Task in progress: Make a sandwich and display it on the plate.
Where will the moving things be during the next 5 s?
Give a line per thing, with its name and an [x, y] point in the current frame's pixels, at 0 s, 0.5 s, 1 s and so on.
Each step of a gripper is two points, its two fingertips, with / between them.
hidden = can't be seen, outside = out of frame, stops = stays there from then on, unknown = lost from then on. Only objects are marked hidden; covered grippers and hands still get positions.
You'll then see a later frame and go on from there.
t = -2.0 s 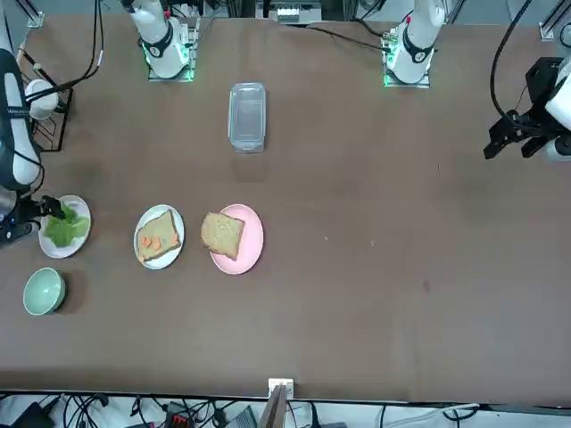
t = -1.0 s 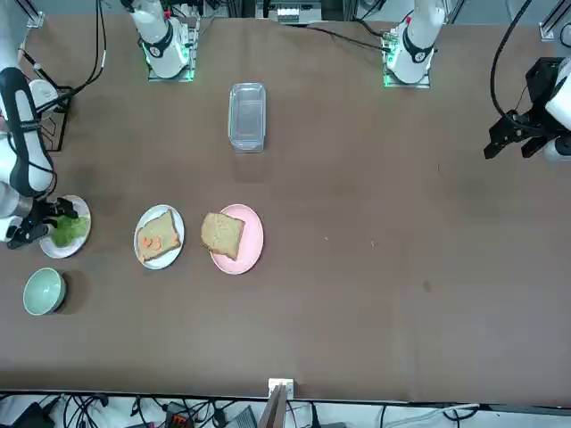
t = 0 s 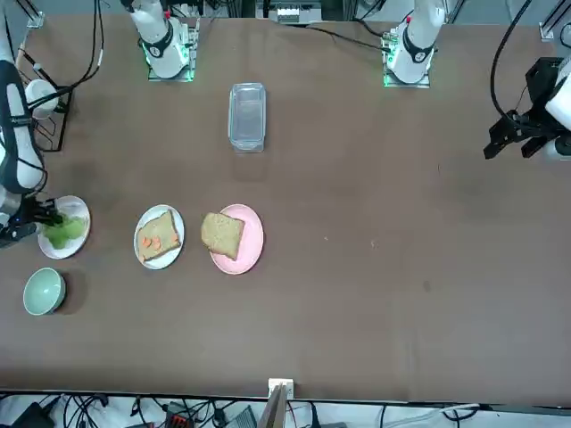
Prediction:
green lettuce leaf: [64, 229] [80, 233] [96, 238] [114, 242] [136, 246] [158, 251] [156, 250] [155, 245] stops
left gripper: [62, 219]/[58, 222] [77, 223]/[73, 226] [92, 227]/[87, 231] [110, 230]/[106, 234] [132, 232]/[128, 236] [153, 235]/[150, 238] [151, 233]/[147, 236] [152, 228]/[148, 232] [153, 226]/[149, 230] [157, 222]/[145, 235] [152, 222]/[138, 235]

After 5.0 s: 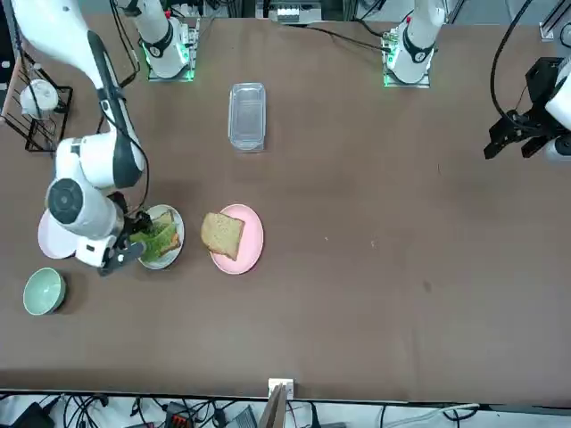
left gripper: [152, 222]/[138, 235] [159, 227]/[141, 240] [186, 228]/[170, 239] [194, 230]/[179, 239] [207, 229]/[194, 238] [212, 229]/[200, 238] [216, 230]/[204, 238] [218, 232]/[208, 238] [217, 231]/[211, 235] [214, 228]/[211, 231] [211, 227]/[209, 231]

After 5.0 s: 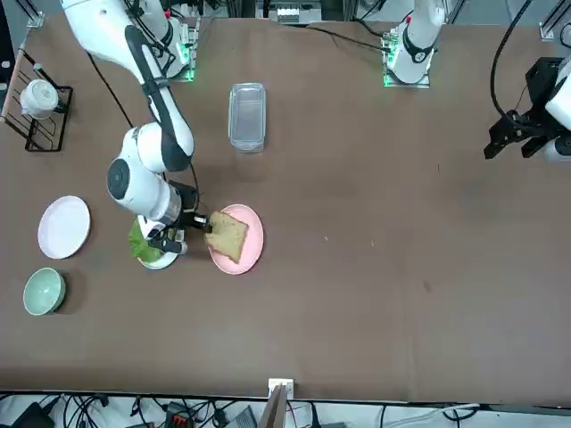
plain bread slice: [227, 236] [221, 243] [198, 233] [171, 223] [157, 219] [153, 220] [151, 221] [148, 223] [148, 227] stops
left gripper: [211, 227]/[209, 231] [208, 232]/[205, 235] [183, 223]/[180, 227] [153, 218]/[150, 222] [139, 219]/[136, 223] [135, 222]/[132, 226] [132, 226]/[129, 230] [129, 229]/[127, 234] [130, 233]/[127, 237] stops

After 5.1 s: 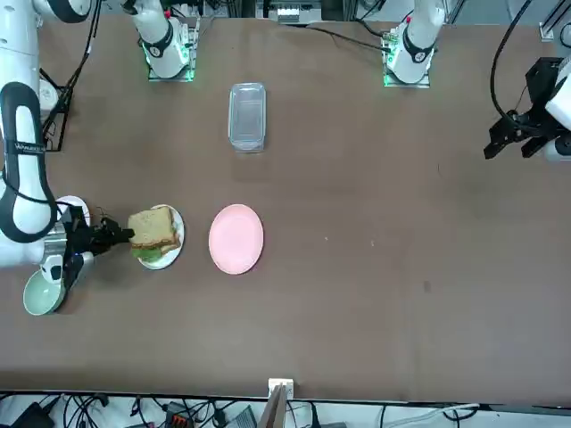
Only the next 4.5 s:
left gripper: [135, 233]/[132, 236] [137, 233]/[134, 237] [135, 234]/[127, 247] [114, 235]/[100, 251] [93, 237]/[74, 255] [75, 226]/[48, 239] [64, 208]/[30, 215] [71, 176]/[35, 178] [74, 149]/[37, 149] [71, 140]/[36, 140]

